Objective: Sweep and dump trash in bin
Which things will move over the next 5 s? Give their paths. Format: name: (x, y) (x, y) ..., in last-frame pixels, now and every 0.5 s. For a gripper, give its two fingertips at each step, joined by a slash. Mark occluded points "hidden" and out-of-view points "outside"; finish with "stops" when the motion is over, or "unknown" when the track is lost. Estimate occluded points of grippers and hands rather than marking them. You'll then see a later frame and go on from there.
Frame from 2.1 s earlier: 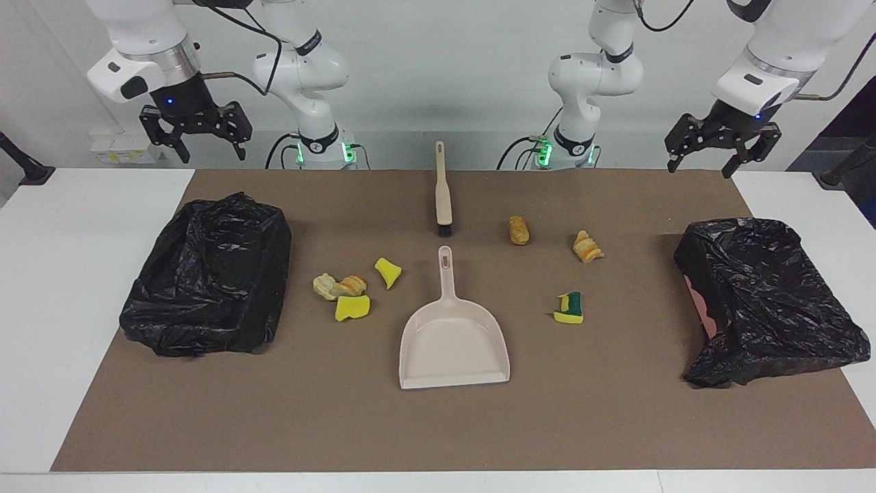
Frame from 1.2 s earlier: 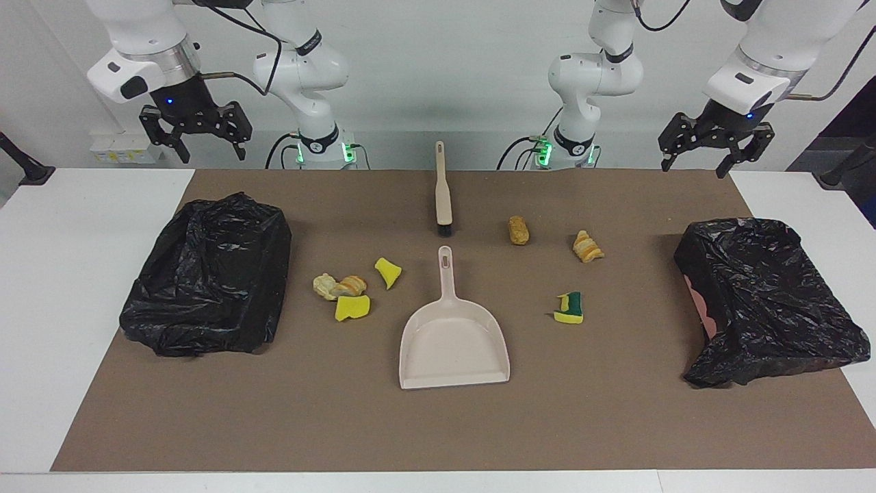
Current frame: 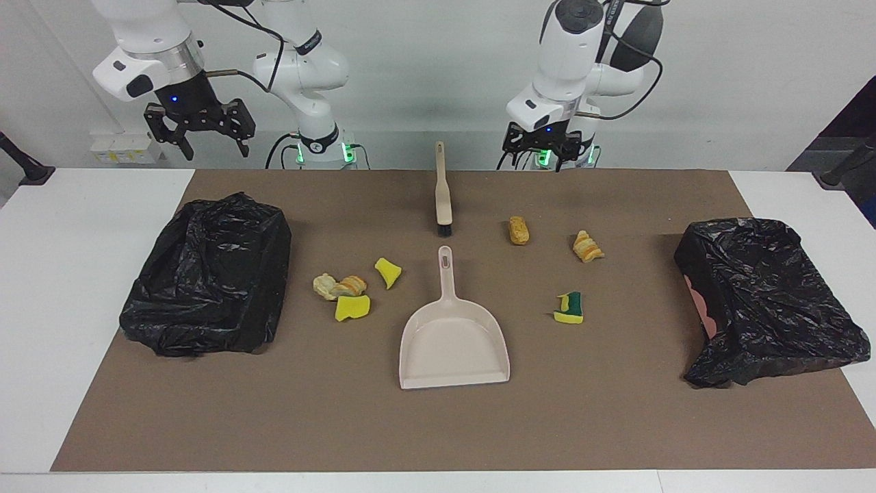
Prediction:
beige hand brush: (442, 192) (442, 192) (442, 192) (442, 192) (442, 192) (448, 193) (479, 209) (546, 241) (593, 281) (583, 288) (568, 268)
green and yellow sponge: (569, 308) (569, 308) (569, 308) (569, 308) (569, 308) (569, 308) (569, 308) (569, 308) (569, 308) (554, 298) (539, 285)
robot's left gripper: (515, 163)/(554, 169) (469, 162)/(504, 167) (438, 165)/(470, 168) (427, 167)/(457, 170) (433, 169)/(448, 170) (441, 168)/(449, 168) (473, 182)/(482, 182) (541, 207)/(551, 208) (608, 250)/(619, 253) (597, 256)/(607, 260) (571, 234)/(580, 238)
robot's right gripper: (192, 156)/(243, 154) (194, 155)/(245, 152) (195, 154)/(245, 151) (197, 151)/(247, 148) (198, 150)/(247, 147) (198, 150)/(247, 147) (212, 152)/(261, 148) (310, 203)/(356, 203) (401, 263)/(442, 268) (428, 282)/(467, 284) (429, 287)/(459, 287)

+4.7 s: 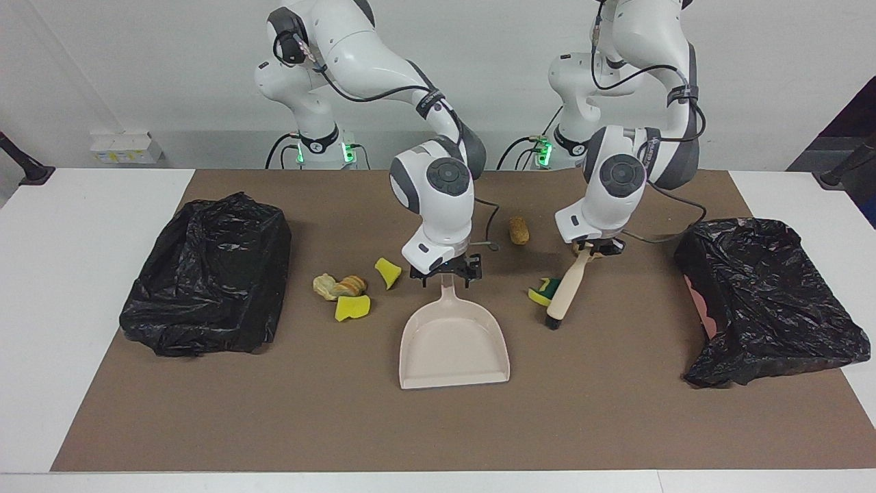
beige hand brush: (569, 282) (567, 259) (611, 241) (606, 243) (593, 247) (557, 254) (512, 235) (514, 223) (520, 215) (516, 209) (490, 209)
beige dustpan: (453, 330) (453, 331) (461, 319) (450, 282) (445, 250) (457, 240) stops
green and yellow sponge: (545, 292) (535, 281) (535, 281) (535, 281) (535, 281) (528, 278) (478, 254) (461, 251) stops
brown bread roll: (519, 230) (519, 230) (519, 230) (519, 230) (519, 230) (519, 230) (504, 219) (500, 219) (500, 219) (491, 219) (465, 218)
ridged croissant piece: (587, 246) (587, 246) (587, 246) (583, 247) (574, 249) (544, 249) (504, 232) (491, 228) (489, 228) (483, 230) (466, 235)
robot's left gripper: (583, 249)/(592, 253) (580, 224)/(589, 228) (600, 203)/(610, 202) (595, 200)/(603, 197) (580, 222)/(589, 220) (558, 225)/(568, 227) (511, 202)/(519, 206) (511, 188)/(520, 191) (521, 180)/(530, 178) (500, 184)/(508, 182) (471, 183)/(479, 183)
robot's right gripper: (425, 285)/(464, 286) (435, 288)/(453, 288) (425, 273)/(438, 268) (389, 244)/(395, 234) (405, 231)/(409, 222) (418, 225)/(422, 216) stops

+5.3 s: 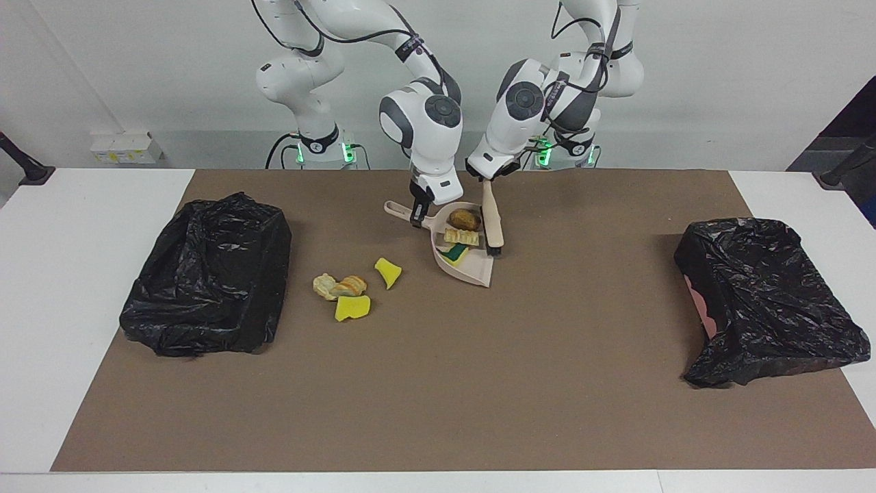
beige hand brush: (490, 211) (514, 214) (505, 206) (484, 191) (474, 183) stops
beige dustpan: (456, 240) (446, 248) (359, 232) (244, 224) (182, 223) (175, 223) (169, 219) (174, 220) (182, 220) (185, 214) (187, 206)
green and yellow sponge: (453, 253) (441, 260) (348, 248) (232, 241) (179, 242) (209, 241) (203, 236) (207, 236) (213, 237) (220, 240) (227, 243)
brown bread roll: (464, 219) (456, 226) (375, 210) (268, 205) (220, 210) (249, 220) (239, 219) stops
ridged croissant piece: (461, 237) (450, 244) (361, 227) (247, 220) (201, 226) (249, 245) stops
robot's left gripper: (481, 180)/(490, 179) (503, 181)/(512, 180) (495, 176)/(504, 175) (467, 162)/(475, 162) (465, 161)/(473, 161) (458, 163)/(481, 165) (519, 191)/(557, 194) (599, 206)/(645, 211) (648, 170)/(702, 176) (655, 169)/(708, 175) (659, 168)/(713, 173)
robot's right gripper: (417, 227)/(420, 218) (405, 231)/(410, 222) (303, 197)/(312, 187) (160, 183)/(171, 174) (120, 195)/(130, 184) (126, 202)/(130, 190) (125, 198)/(127, 185) (133, 201)/(133, 187) (151, 200)/(151, 186) (152, 179)/(155, 166) (160, 178)/(163, 165)

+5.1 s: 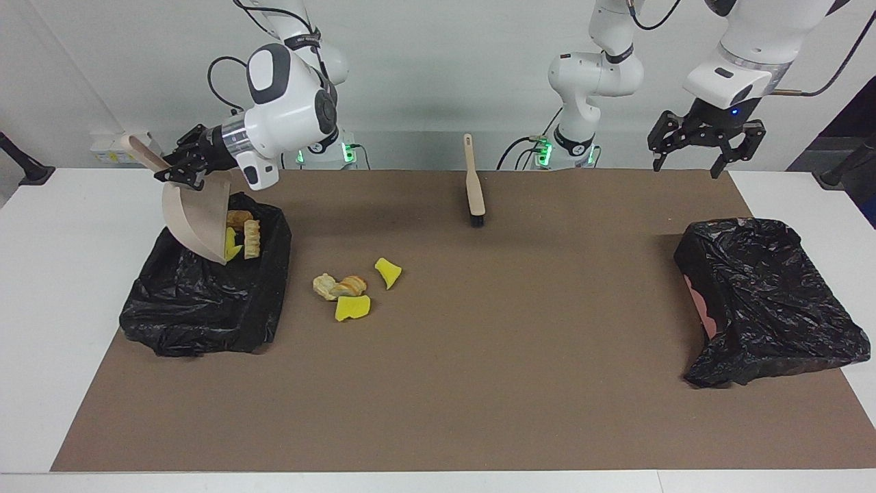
beige dustpan: (188, 205) (218, 186) (299, 202) (377, 237) (445, 276) (486, 316) (491, 325) stops
robot's left gripper: (660, 168)/(713, 173) (662, 168)/(715, 173) (668, 165)/(720, 170) (670, 164)/(721, 169) (670, 164)/(722, 169) (671, 164)/(722, 169) (671, 164)/(722, 169) (671, 164)/(722, 169) (653, 163)/(704, 170) (563, 209)/(609, 214) (492, 257)/(531, 259)
robot's right gripper: (157, 176)/(161, 164) (150, 141)/(157, 130) (247, 156)/(260, 150) (348, 196)/(362, 193) (428, 232)/(442, 232) (469, 277)/(482, 276) (474, 284)/(489, 283) (460, 257)/(500, 253) (459, 178)/(494, 171) (458, 159)/(488, 153) (453, 162)/(483, 157)

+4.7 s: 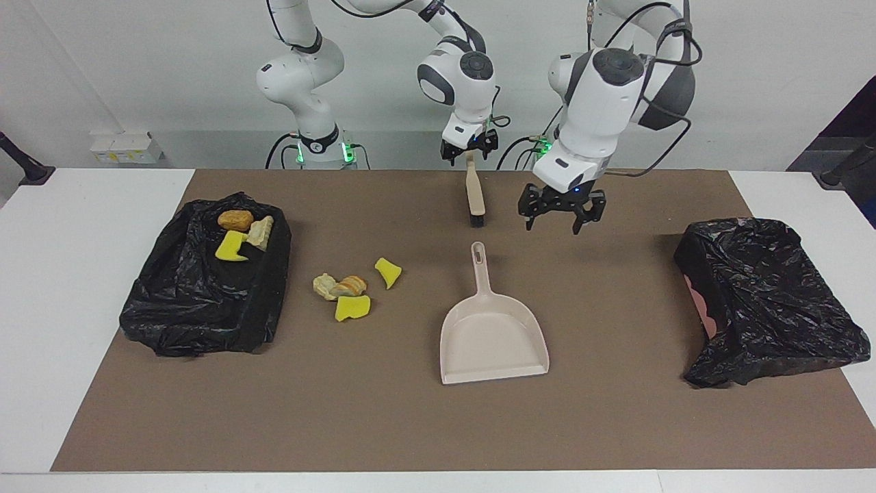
beige hand brush: (474, 183) (474, 183) (474, 183) (467, 182) (431, 180) (359, 205) (310, 256) (338, 274) (398, 260) (436, 239) (421, 216)
beige dustpan: (491, 326) (491, 326) (491, 325) (491, 325) (491, 320) (485, 301) (472, 277) (462, 265) (463, 264) (466, 263) (486, 261)
small yellow sponge wedge: (387, 271) (387, 271) (387, 271) (387, 271) (387, 271) (387, 271) (387, 271) (396, 264) (427, 248) (463, 240) (480, 239)
yellow sponge piece: (352, 308) (352, 308) (352, 308) (352, 308) (352, 308) (352, 308) (352, 308) (372, 303) (428, 290) (469, 284) (477, 284)
pale bread piece: (326, 286) (326, 286) (326, 286) (326, 286) (326, 286) (326, 286) (326, 286) (350, 281) (410, 267) (456, 256) (467, 256)
golden striped bread piece: (352, 286) (352, 286) (352, 286) (352, 286) (352, 286) (352, 286) (352, 286) (371, 280) (426, 266) (474, 257) (491, 258)
robot's left gripper: (530, 228)/(573, 232) (476, 268)/(514, 270) (470, 276)/(503, 277) (480, 281)/(492, 281) (507, 269)/(519, 274) (523, 257)/(531, 266) (505, 240)/(510, 249) (499, 234)/(504, 244) (500, 234)/(505, 243) (504, 236)/(509, 245) (519, 242)/(522, 252)
robot's right gripper: (453, 164)/(483, 159) (455, 160)/(484, 154) (459, 164)/(476, 161) (460, 160)/(469, 158) (420, 153)/(429, 152) (350, 168)/(360, 168) (292, 227)/(303, 227) (317, 245)/(327, 244) (393, 228)/(402, 225) (422, 211)/(431, 207) (411, 181)/(421, 179)

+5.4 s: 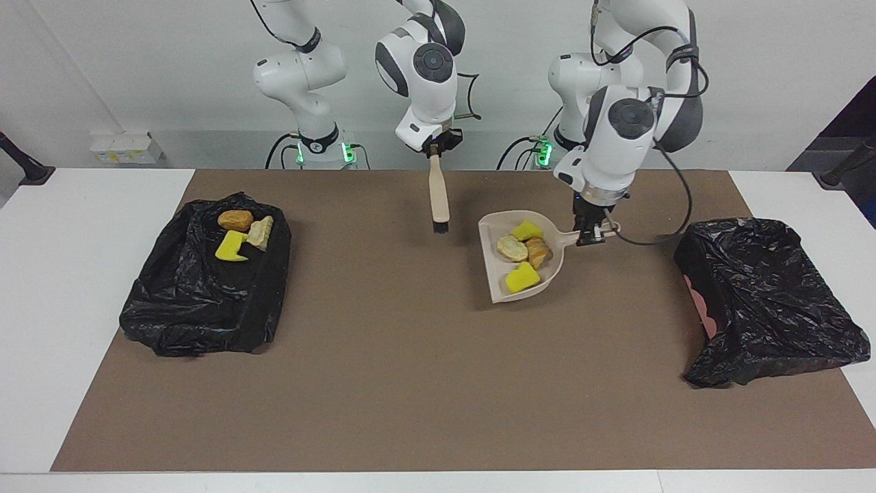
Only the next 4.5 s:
beige hand brush: (438, 186) (453, 190) (458, 196) stops
beige dustpan: (532, 253) (621, 233) (718, 240) (787, 247) (812, 246) (827, 236) (821, 232) (741, 249) (637, 273) (542, 299)
small yellow sponge wedge: (526, 230) (610, 212) (701, 217) (763, 224) (770, 222) (757, 236) (754, 245) stops
yellow sponge piece: (521, 277) (614, 258) (723, 262) (790, 269) (789, 273) (771, 287) (768, 298) stops
pale bread piece: (512, 248) (599, 229) (695, 235) (758, 244) (754, 250) (743, 258) stops
golden striped bread piece: (537, 252) (623, 233) (722, 236) (786, 241) (788, 242) (774, 258) (773, 271) stops
robot's left gripper: (574, 234)/(578, 245) (673, 215)/(678, 226) (770, 211)/(781, 221) (853, 209)/(865, 219) outside outside outside (792, 200)/(805, 211) (662, 222)/(675, 230) (549, 248)/(563, 253)
robot's right gripper: (429, 156)/(438, 156) (447, 164)/(456, 164) (452, 173)/(461, 173) (448, 175)/(464, 175) (437, 187)/(470, 186) (371, 219)/(410, 220) (264, 215)/(310, 216) (178, 172)/(229, 173) (181, 166)/(231, 166) (182, 167)/(233, 166)

